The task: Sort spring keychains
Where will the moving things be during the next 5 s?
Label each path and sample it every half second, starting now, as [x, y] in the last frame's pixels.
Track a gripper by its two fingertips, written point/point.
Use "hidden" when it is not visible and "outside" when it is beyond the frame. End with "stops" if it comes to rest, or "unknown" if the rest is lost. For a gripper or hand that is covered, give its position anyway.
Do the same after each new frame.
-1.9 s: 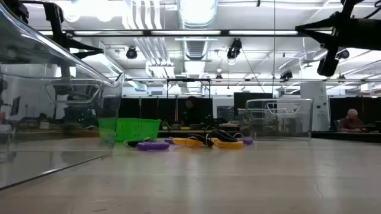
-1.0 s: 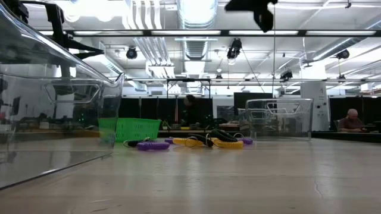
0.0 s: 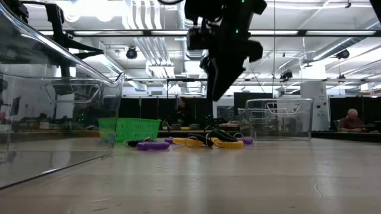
black spring keychain: [224, 136] [224, 136] [225, 136] [226, 136] [225, 132] [215, 107] [205, 82] [201, 63] [219, 69] [238, 74] [248, 92]
robot's right gripper: [215, 104]/[209, 103] [222, 132]/[216, 130] [221, 138]/[216, 136] [219, 138]/[219, 138] [219, 133]/[219, 133] [207, 107]/[207, 107] [191, 70]/[191, 70] [197, 62]/[197, 62] [217, 72]/[217, 72] [234, 74]/[234, 74] [262, 92]/[262, 92]

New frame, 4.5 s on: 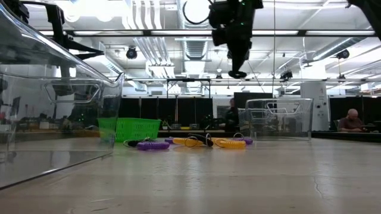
black spring keychain: [238, 74] [248, 92] [258, 109] [266, 125] [263, 128] [263, 131] stops
robot's right gripper: [234, 74]/[234, 74] [262, 92]/[262, 92] [264, 111]/[264, 112] [265, 124]/[265, 124] [262, 124]/[264, 124] [259, 115]/[262, 115] [248, 102]/[248, 102] [233, 89]/[233, 89] [217, 75]/[217, 75] [199, 76]/[199, 76] [193, 97]/[194, 101]

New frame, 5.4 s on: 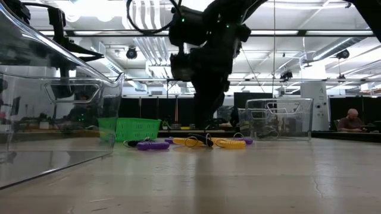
black spring keychain: [201, 140] [204, 139] [198, 125] [188, 96] [189, 82] [202, 87] [227, 89] [254, 98] [268, 117] [267, 125] [266, 130]
robot's right gripper: [197, 127]/[198, 131] [201, 141]/[202, 143] [199, 130]/[199, 130] [181, 93]/[182, 93] [184, 79]/[184, 79] [203, 91]/[204, 91] [223, 89]/[223, 90] [255, 95]/[255, 96] [267, 118]/[268, 118] [266, 128]/[267, 128] [262, 124]/[268, 124]

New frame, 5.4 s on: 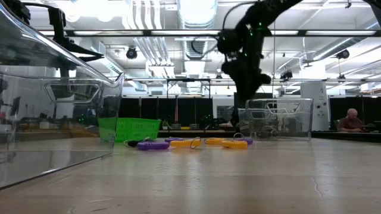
black spring keychain: [139, 143] [139, 143] [139, 143] [139, 143] [139, 143] [139, 143] [139, 143] [139, 143] [139, 143] [142, 143] [159, 128]
robot's left gripper: [103, 61]/[103, 61] [103, 62]/[103, 62] [103, 58]/[103, 57] [116, 61]/[119, 51] [131, 75]/[139, 65] [147, 89]/[153, 80] [155, 106]/[155, 100] [152, 126]/[150, 125] [151, 137]/[146, 139] [150, 144]/[147, 146] [160, 127]/[160, 127]
robot's right gripper: [238, 102]/[243, 103] [215, 82]/[220, 85] [204, 76]/[208, 81] [198, 70]/[203, 76] [199, 44]/[203, 52] [211, 9]/[214, 18] [218, 5]/[220, 14] [218, 6]/[220, 14] [219, 13]/[221, 20] stops

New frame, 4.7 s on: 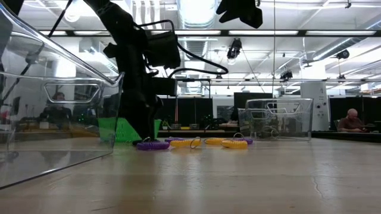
black spring keychain: [146, 143] [167, 118] [177, 78] [188, 39] [193, 18] [193, 18] [193, 18] [194, 19] [196, 23] [202, 37] [241, 72]
robot's left gripper: [151, 142]/[150, 142] [169, 110]/[169, 110] [184, 58]/[184, 58] [186, 24]/[186, 24] [187, 19]/[187, 19] [188, 18]/[188, 18] [187, 18]/[187, 18] [187, 17]/[187, 17] [186, 20]/[187, 19] [181, 30]/[185, 23] [180, 31]/[184, 24]
robot's right gripper: [217, 14]/[219, 21] [218, 15]/[220, 21] [225, 1]/[226, 6] [213, 6]/[217, 17] [202, 4]/[208, 17] [200, 14]/[206, 27] [196, 10]/[202, 24] [198, 17]/[201, 23] [200, 20]/[200, 21] [208, 37]/[209, 37] [245, 68]/[245, 68]

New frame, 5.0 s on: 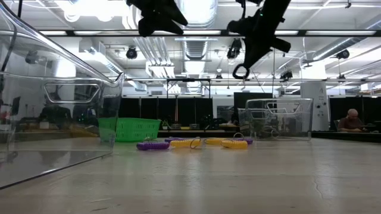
black spring keychain: [241, 72] [262, 89] [273, 112] [275, 126] [280, 133] stops
robot's left gripper: [180, 31]/[184, 24] [180, 31]/[184, 24] [180, 31]/[184, 24] [180, 31]/[184, 24] [180, 31]/[184, 24] [180, 32]/[184, 25] [179, 34]/[182, 27] [178, 34]/[182, 27] [176, 41]/[180, 35] stops
robot's right gripper: [245, 68]/[245, 68] [265, 84]/[265, 85] [278, 111]/[279, 111] [271, 110]/[277, 110] [240, 86]/[249, 89] [221, 65]/[226, 70] [218, 53]/[221, 60] [233, 67]/[233, 74] [238, 101]/[239, 107] [233, 133]/[233, 136] [243, 153]/[242, 154]

